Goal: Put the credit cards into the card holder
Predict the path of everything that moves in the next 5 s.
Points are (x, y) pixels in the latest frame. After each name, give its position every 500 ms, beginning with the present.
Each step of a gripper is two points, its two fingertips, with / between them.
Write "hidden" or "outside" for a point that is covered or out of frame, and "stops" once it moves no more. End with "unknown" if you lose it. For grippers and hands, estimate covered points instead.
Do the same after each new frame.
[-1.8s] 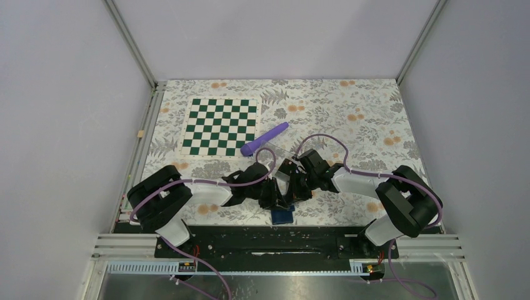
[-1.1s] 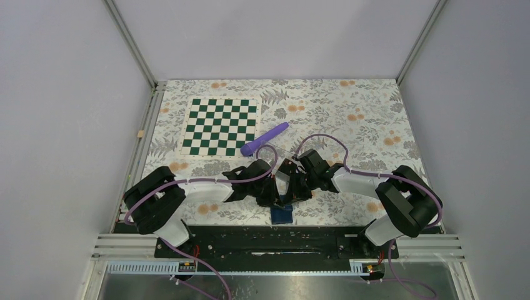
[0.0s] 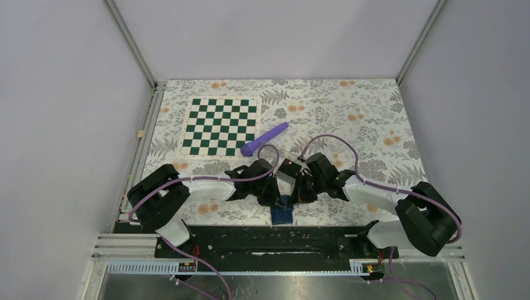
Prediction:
blue card holder: (282, 211) (282, 211) (282, 211) (282, 211) (279, 213) (279, 215) (279, 215) (280, 216) (280, 218) stops
robot's left gripper: (284, 205)/(284, 205) (284, 207)/(284, 207) (283, 207)/(284, 207) (283, 207)/(284, 207) (281, 209)/(281, 209) (281, 210)/(281, 210) (281, 210)/(281, 210) (283, 211)/(283, 211) (283, 213)/(284, 213) stops

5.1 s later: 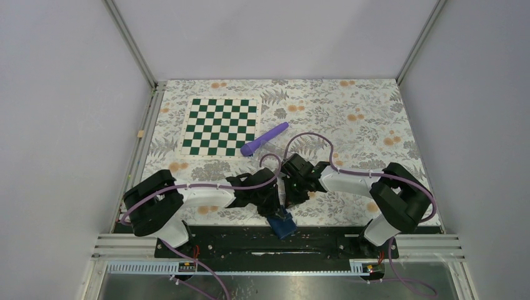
blue card holder: (280, 222) (281, 222) (293, 212) (290, 214) stops
robot's left gripper: (283, 217)/(284, 217) (284, 215)/(284, 215) (299, 204)/(299, 204) (293, 213)/(294, 213) (292, 216)/(293, 216) (294, 210)/(294, 210) (293, 213)/(293, 213) (292, 213)/(292, 213) (288, 212)/(289, 212) stops
robot's right gripper: (287, 206)/(287, 206) (294, 201)/(294, 201) (316, 197)/(316, 197) (304, 196)/(304, 196) (297, 201)/(297, 201) (295, 202)/(295, 202) (295, 202)/(295, 202) (295, 202)/(295, 202) (295, 202)/(295, 202) (295, 203)/(295, 203) (298, 206)/(298, 206)

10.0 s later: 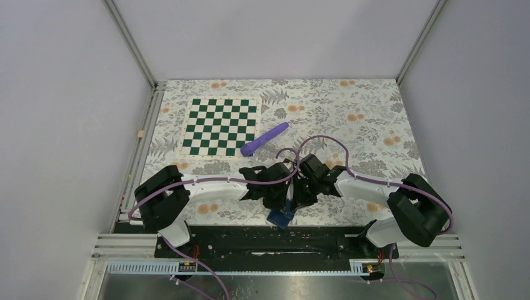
robot's left gripper: (285, 211)/(285, 211) (285, 213)/(285, 213) (285, 213)/(285, 213) (283, 213)/(283, 213) (281, 211)/(282, 211) (283, 207)/(283, 207) (281, 209)/(281, 209) (281, 210)/(282, 210) (281, 209)/(282, 210) (278, 209)/(278, 209) (260, 202)/(281, 206)

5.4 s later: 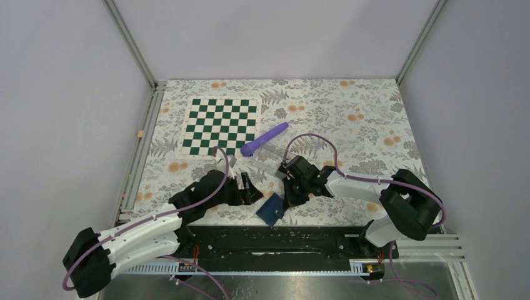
robot's left gripper: (246, 195)/(262, 195) (269, 205)/(275, 205) (273, 213)/(277, 213) (276, 211)/(278, 211) (277, 210)/(277, 210) (274, 208)/(275, 208) stops

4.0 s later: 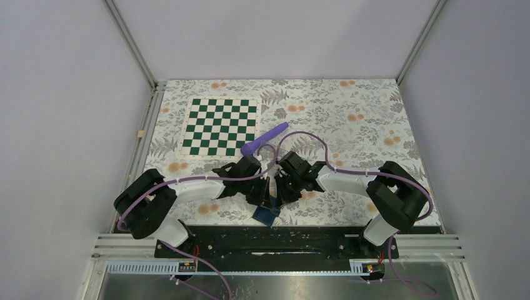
robot's right gripper: (277, 206)/(277, 206) (277, 206)/(277, 206) (277, 206)/(277, 206) (277, 206)/(277, 206) (280, 207)/(280, 207) (275, 207)/(275, 207) (270, 207)/(270, 207) (268, 208)/(268, 208) (269, 212)/(269, 212) stops

